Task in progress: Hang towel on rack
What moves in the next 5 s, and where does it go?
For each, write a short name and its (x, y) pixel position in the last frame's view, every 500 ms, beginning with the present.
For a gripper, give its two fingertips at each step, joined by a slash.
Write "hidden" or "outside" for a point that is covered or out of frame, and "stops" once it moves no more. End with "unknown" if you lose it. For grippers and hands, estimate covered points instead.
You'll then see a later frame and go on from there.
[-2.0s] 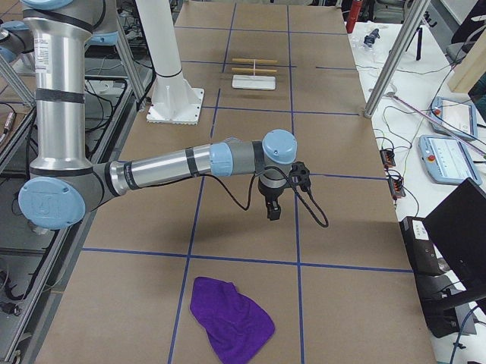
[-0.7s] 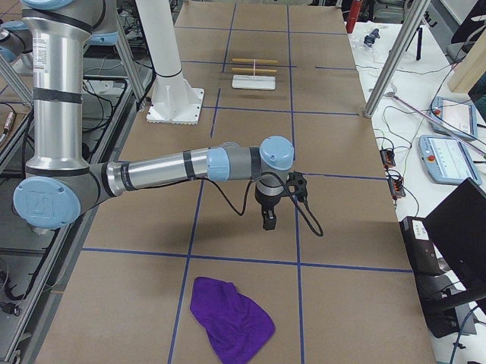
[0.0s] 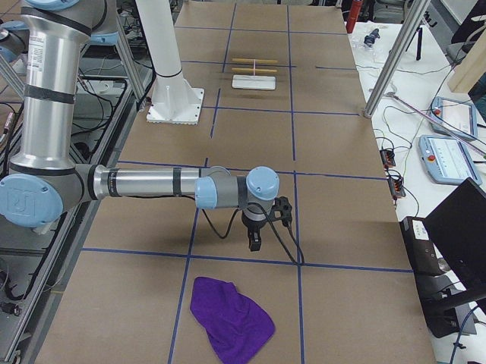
purple towel: (231, 318) (231, 318) (231, 318) (237, 291) (249, 233) (261, 176) (266, 128) (257, 94) (253, 76) stops
robot's left gripper: outside/(276, 4) outside/(277, 5) outside/(277, 5) outside/(277, 5) outside/(277, 5) (279, 7)/(275, 10) (276, 24)/(277, 23) (270, 44)/(274, 44) (257, 57)/(265, 57) (253, 59)/(263, 60) (253, 62)/(259, 62)
robot's right gripper: (248, 222)/(252, 246) (238, 261)/(239, 285) (232, 273)/(230, 292) (229, 283)/(229, 283) (238, 251)/(238, 252) (255, 164)/(255, 165) (262, 82)/(262, 83) (252, 52)/(252, 52) (253, 43)/(253, 43) stops

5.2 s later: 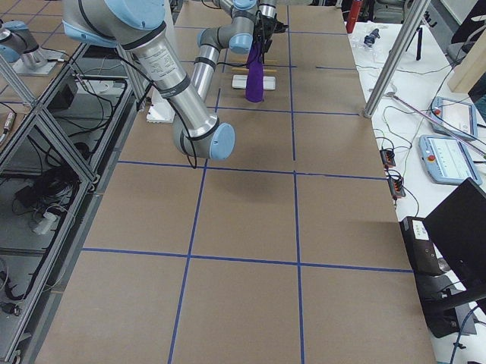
robot's left gripper: (255, 62)/(257, 62) (256, 62)/(256, 62) (254, 60)/(254, 60) (251, 53)/(251, 53) (255, 51)/(254, 51) (256, 52)/(255, 52) (259, 54)/(257, 54) (269, 42)/(264, 43) (286, 22)/(279, 27) (290, 0)/(284, 8) outside/(282, 2)
robot's right gripper: (253, 42)/(253, 43) (253, 42)/(252, 43) (253, 33)/(246, 50) (252, 41)/(243, 60) (253, 45)/(243, 64) (253, 46)/(244, 65) (254, 46)/(245, 65) (262, 56)/(251, 75) (270, 104)/(262, 124) (272, 164)/(270, 186) (258, 200)/(261, 224)

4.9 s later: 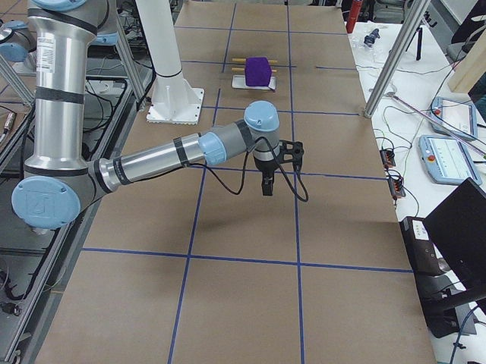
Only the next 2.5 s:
robot's left gripper: outside/(282, 2) outside/(277, 4) outside/(276, 4) outside/(273, 2) outside outside/(265, 1)
robot's right gripper: (261, 195)/(263, 219) (251, 212)/(254, 237) (248, 215)/(249, 240) (246, 216)/(246, 241) (246, 221)/(246, 246) (246, 222)/(246, 247)

